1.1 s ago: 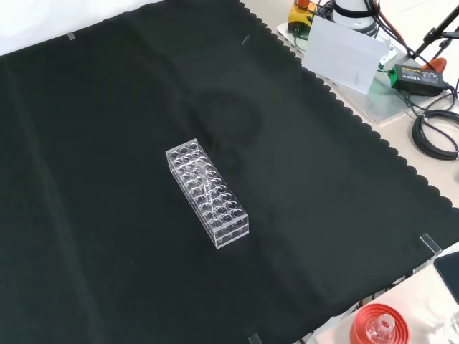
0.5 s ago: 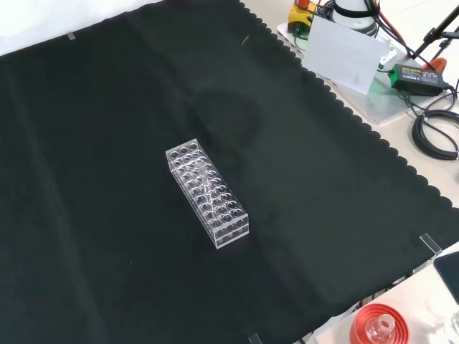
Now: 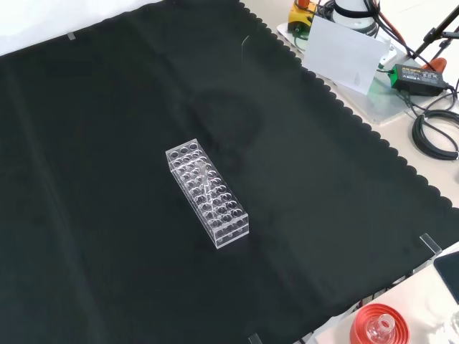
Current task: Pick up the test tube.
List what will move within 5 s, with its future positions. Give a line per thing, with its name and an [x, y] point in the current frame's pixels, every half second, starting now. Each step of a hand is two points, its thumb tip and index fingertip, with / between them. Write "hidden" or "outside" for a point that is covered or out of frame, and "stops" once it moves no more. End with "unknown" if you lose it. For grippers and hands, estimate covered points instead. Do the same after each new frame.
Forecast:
white five-fingered robot hand: outside outside outside [211, 56]/[160, 49] [208, 84]/[158, 81] [205, 118]/[156, 120] [212, 148]/[165, 153] [222, 163]/[177, 171] [226, 164]/[184, 171] [228, 165]/[189, 171] [227, 168]/[192, 173]

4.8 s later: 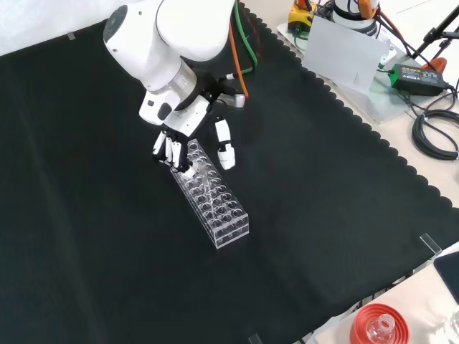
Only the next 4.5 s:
clear glass test tube: [207, 188] [207, 188] [207, 187] [207, 186] [206, 183] [206, 180] [205, 178] [204, 174] [202, 169] [200, 163]
white five-fingered robot hand: [229, 167]/[192, 173] [224, 171]/[191, 174] [212, 170]/[199, 172] [211, 170]/[199, 172] [210, 167]/[199, 168] [209, 164]/[198, 165] [209, 162]/[197, 163] [208, 160]/[197, 160] [207, 156]/[195, 156] [204, 150]/[193, 150]

